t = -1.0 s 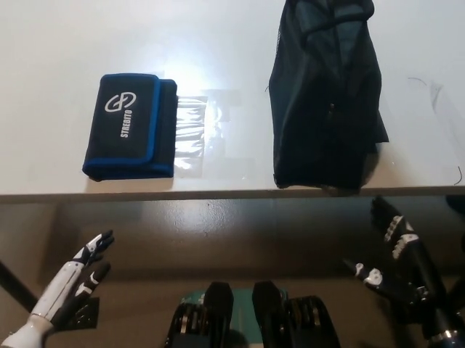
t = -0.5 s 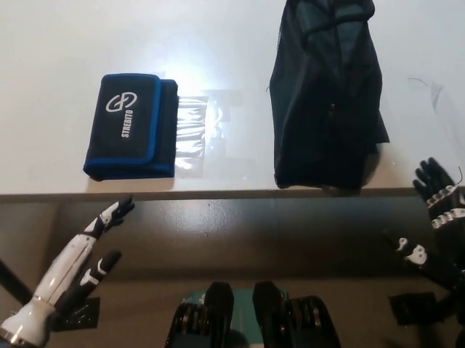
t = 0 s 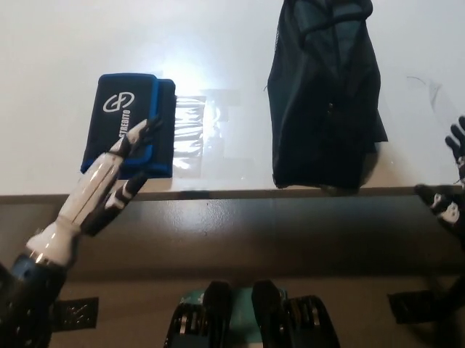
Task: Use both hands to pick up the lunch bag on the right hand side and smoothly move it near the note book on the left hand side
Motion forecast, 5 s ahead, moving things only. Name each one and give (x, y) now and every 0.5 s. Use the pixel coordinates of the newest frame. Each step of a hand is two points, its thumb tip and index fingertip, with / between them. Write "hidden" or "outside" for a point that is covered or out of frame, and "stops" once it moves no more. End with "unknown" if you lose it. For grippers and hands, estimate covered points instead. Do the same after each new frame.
black lunch bag: (325, 93) (325, 93) (325, 93) (325, 93) (325, 93) (319, 92) (294, 89) (260, 87) (217, 89) (197, 89) (199, 89)
left robot hand: (145, 174)/(157, 118) (172, 116)/(181, 69) (192, 57)/(197, 27) (216, 17)/(219, 13) (243, 15)/(246, 35) (260, 32)/(263, 56) (255, 30)/(257, 53) (223, 19)/(226, 42) (178, 17)/(185, 36) (142, 15)/(156, 18) (134, 26)/(146, 27)
right robot hand: (417, 189)/(463, 117) (427, 129)/(464, 77) (423, 88)/(457, 48) (403, 66)/(439, 30) (388, 57)/(418, 28) (371, 58)/(388, 33) (338, 57)/(344, 34) (300, 56)/(307, 31) (255, 54)/(264, 30) (229, 51)/(238, 26) (247, 51)/(264, 20)

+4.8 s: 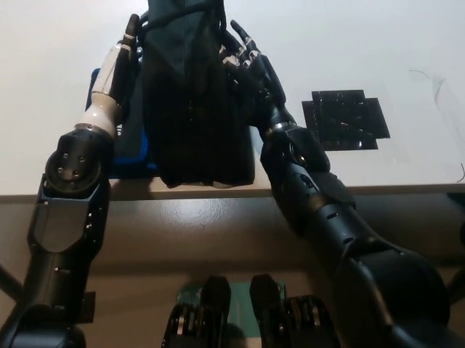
black lunch bag: (195, 88) (204, 90) (210, 91) stops
left robot hand: (135, 15)/(149, 13) (132, 42)/(141, 47) (117, 89)/(124, 87) (81, 168)/(91, 140) (57, 223)/(73, 188) (61, 232)/(76, 202) (62, 235)/(77, 207) (64, 235)/(77, 208) (64, 235)/(77, 207) (68, 243)/(80, 215) (70, 248)/(83, 221)
right robot hand: (222, 49)/(232, 22) (286, 54)/(312, 19) (347, 78)/(385, 30) (373, 153)/(414, 90) (355, 230)/(390, 163) (343, 233)/(374, 170) (343, 239)/(374, 175) (346, 251)/(376, 186) (346, 252)/(376, 188) (347, 256)/(376, 193) (347, 260)/(376, 196)

